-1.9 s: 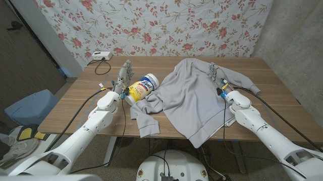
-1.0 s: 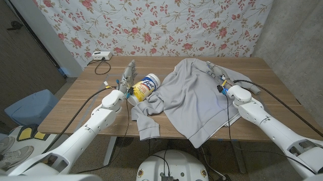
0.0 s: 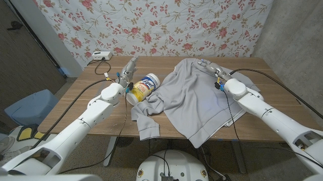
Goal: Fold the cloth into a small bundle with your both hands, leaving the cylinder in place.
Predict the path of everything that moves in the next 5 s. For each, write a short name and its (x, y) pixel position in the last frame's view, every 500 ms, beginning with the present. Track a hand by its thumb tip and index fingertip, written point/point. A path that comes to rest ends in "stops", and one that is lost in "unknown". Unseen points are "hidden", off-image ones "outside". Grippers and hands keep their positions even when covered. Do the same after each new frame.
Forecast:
gray sweatshirt: (195, 100) (195, 100) (195, 100) (195, 100) (195, 100) (195, 100) (195, 100) (194, 101) (193, 101) (192, 97) (192, 93)
left robot hand: (135, 60)/(137, 56) (135, 59)/(139, 55) (134, 58)/(138, 55) (132, 58)/(137, 55) (131, 58)/(136, 55) (130, 58)/(135, 55) (129, 58)/(134, 55) (128, 58)/(133, 54) (127, 57)/(132, 54) (128, 57)/(133, 53) (130, 58)/(135, 55)
right robot hand: (198, 63)/(201, 60) (192, 64)/(197, 59) (188, 67)/(194, 62) (185, 71)/(192, 64) (182, 74)/(190, 68) (182, 78)/(188, 71) (184, 80)/(188, 73) (188, 79)/(189, 73) (187, 74)/(188, 69) (190, 65)/(190, 60) (194, 57)/(194, 51)

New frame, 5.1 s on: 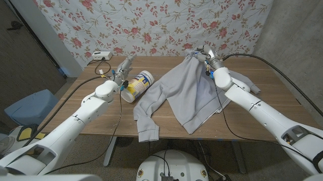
gray sweatshirt: (192, 92) (194, 86) (196, 79) (199, 72) (202, 66) (206, 64) (210, 62) (214, 61) (215, 60) (217, 60) (220, 60)
Lysol wipes canister: (137, 86) (138, 86) (142, 89) (144, 90) stops
left robot hand: (131, 58)/(136, 55) (133, 59)/(138, 55) (134, 58)/(140, 55) (137, 56)/(142, 52) (139, 53)/(145, 49) (149, 52)/(152, 51) (159, 51)/(158, 54) (169, 51)/(166, 56) (176, 56)/(178, 54) (179, 60)/(181, 56) (182, 59)/(186, 54)
right robot hand: (195, 55)/(195, 50) (201, 45)/(201, 39) (205, 34)/(206, 29) (210, 22)/(211, 16) (217, 16)/(217, 9) (222, 11)/(223, 6) (228, 7)/(230, 3) (233, 3)/(235, 0) (236, 0)/(238, 0) (240, 1)/(242, 0) (245, 3)/(248, 0)

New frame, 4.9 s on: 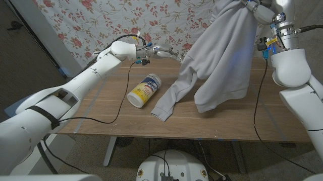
gray sweatshirt: (219, 60) (224, 61) (226, 62) (225, 61) (222, 60) (222, 60) (222, 61) (223, 62) (223, 63) (223, 64) (217, 62)
left robot hand: (182, 62)/(184, 57) (182, 51)/(189, 46) (178, 46)/(184, 40) (176, 51)/(178, 43) (181, 58)/(183, 51) (186, 62)/(187, 55) (191, 66)/(191, 59) (194, 63)/(193, 55) (195, 54)/(194, 47) (197, 46)/(195, 39) (191, 33)/(189, 25)
right robot hand: (244, 2)/(246, 0) (250, 7)/(254, 1) (253, 9)/(256, 1) (251, 7)/(254, 1) (246, 3)/(250, 0) (247, 2)/(251, 0) (248, 1)/(252, 0) (252, 2)/(255, 0) (257, 4)/(260, 1) (262, 6)/(265, 1) (259, 11)/(262, 4)

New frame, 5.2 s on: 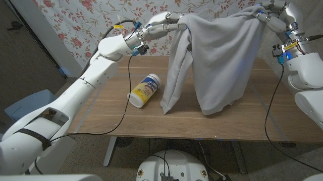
gray sweatshirt: (213, 60) (197, 62) (185, 65) (174, 67) (166, 63) (157, 59) (148, 55) (139, 53) (131, 55) (127, 61) (127, 69)
Lysol wipes canister: (144, 90) (144, 90) (144, 90) (144, 90) (141, 89) (138, 87) (136, 86) (136, 86) (136, 86) hidden hidden
left robot hand: (186, 27)/(185, 19) (172, 14)/(171, 4) (159, 7)/(157, 2) (149, 2)/(147, 0) outside outside outside outside outside outside (84, 3)/(80, 1)
right robot hand: (255, 14)/(259, 6) (224, 28)/(228, 21) (206, 32)/(209, 25) (190, 35)/(193, 28) (181, 32)/(183, 25) (172, 29)/(174, 22) (165, 26)/(166, 19) (163, 27)/(162, 20) (158, 34)/(156, 28) (154, 44)/(152, 38) (148, 53)/(146, 48)

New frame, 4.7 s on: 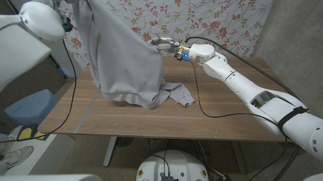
gray sweatshirt: (126, 64) (128, 72) (134, 80) (139, 84) (141, 86) stops
left robot hand: (76, 0)/(73, 0) (90, 4)/(85, 2) (105, 22)/(98, 17) (125, 32)/(117, 25) (126, 23)/(116, 10) (118, 15)/(108, 4) (116, 20)/(108, 16) (119, 37)/(110, 38) (120, 50)/(115, 54) (121, 60)/(120, 66) (130, 63)/(126, 67)
right robot hand: (152, 48)/(149, 43) (145, 56)/(144, 52) (139, 57)/(140, 58) (140, 52)/(140, 56) (146, 51)/(146, 56) (152, 50)/(150, 54) (160, 50)/(155, 54) (164, 55)/(158, 59) (163, 61)/(157, 65) (161, 66)/(155, 71) (159, 71)/(155, 76)

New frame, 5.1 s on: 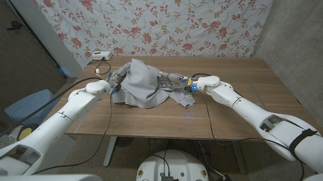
gray sweatshirt: (143, 86) (148, 84) (153, 80) (155, 76) (154, 73) (152, 70) (156, 78) (159, 82) (164, 75) (169, 69) (177, 63)
Lysol wipes canister: hidden hidden hidden hidden hidden hidden hidden (122, 79) (123, 79) (123, 79) (130, 80)
left robot hand: (131, 63)/(128, 68) (137, 66)/(133, 67) (144, 67)/(139, 67) (150, 65)/(145, 65) (151, 58)/(146, 58) (150, 51)/(144, 50) (161, 58)/(156, 54) (166, 62)/(163, 56) (164, 56)/(158, 52) (158, 50)/(154, 48) (152, 47)/(148, 46)
right robot hand: (159, 72)/(154, 76) (163, 73)/(159, 78) (169, 70)/(166, 76) (175, 69)/(170, 73) (175, 66)/(170, 71) (172, 63)/(168, 69) (172, 74)/(167, 78) (175, 75)/(169, 79) (179, 61)/(176, 60) (182, 51)/(181, 47) (182, 45)/(184, 40)

